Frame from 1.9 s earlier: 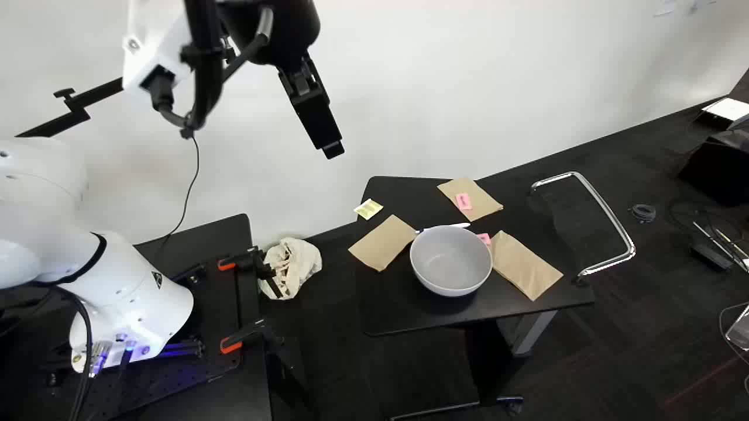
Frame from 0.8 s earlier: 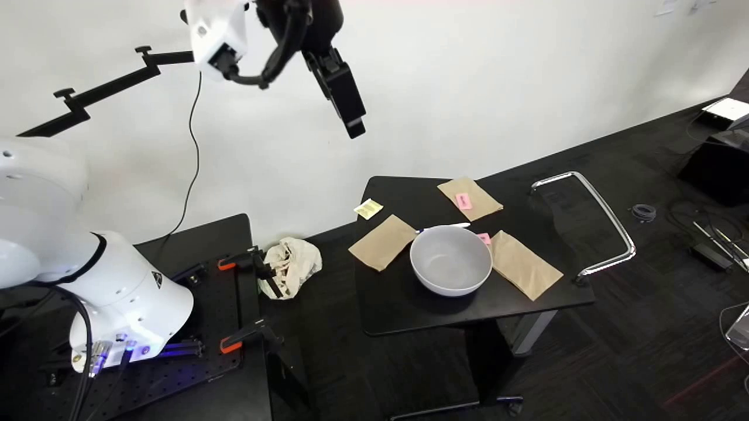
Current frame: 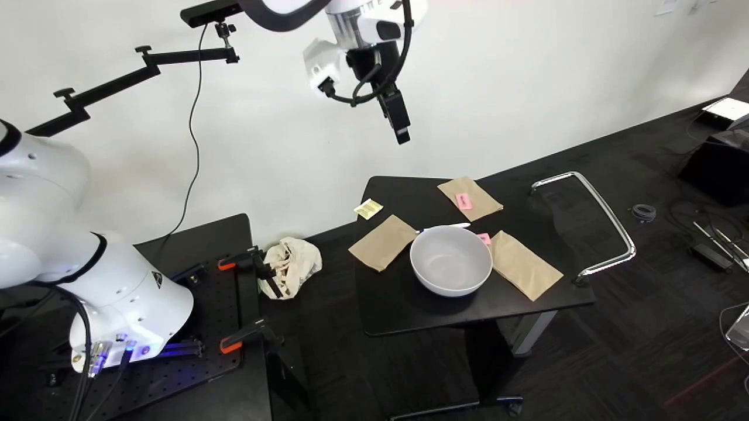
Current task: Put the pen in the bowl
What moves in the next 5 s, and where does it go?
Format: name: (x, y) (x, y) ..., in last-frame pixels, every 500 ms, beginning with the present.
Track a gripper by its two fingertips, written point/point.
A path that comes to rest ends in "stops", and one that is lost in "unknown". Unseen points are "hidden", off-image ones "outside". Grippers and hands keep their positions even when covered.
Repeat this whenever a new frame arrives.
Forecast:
gripper: (405, 140)/(391, 117) (428, 158)/(414, 136) (440, 179)/(426, 157) (440, 200)/(427, 177) (439, 205)/(426, 182) (439, 209)/(426, 186) (446, 220)/(434, 197) (453, 222)/(440, 199) (458, 227)/(446, 205) (462, 228)/(451, 211) (462, 228)/(453, 214)

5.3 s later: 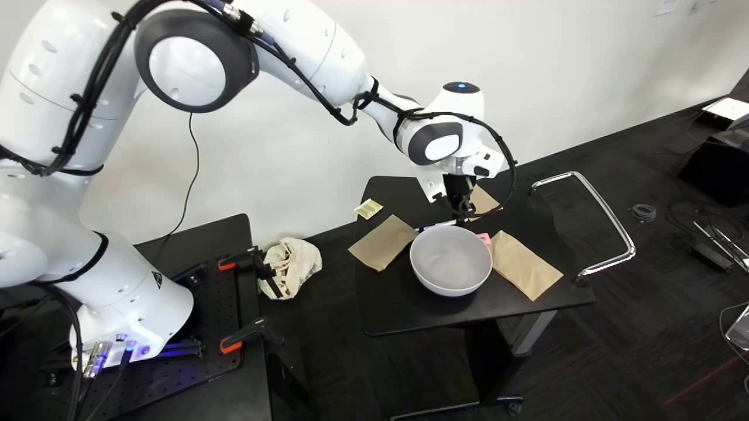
white pen with blue cap: (444, 225) (444, 220) (456, 205) (465, 200) (470, 208) (470, 232) (464, 251) (455, 259) (449, 263) stops
gripper: (461, 225)/(458, 218) (462, 220)/(461, 217) (476, 203)/(474, 200) (487, 182)/(485, 179) (495, 191)/(493, 188) (497, 236)/(496, 232) (488, 257)/(488, 253) (479, 262)/(480, 250) (485, 257)/(486, 228) (496, 226)/(492, 196) (473, 199)/(469, 170)

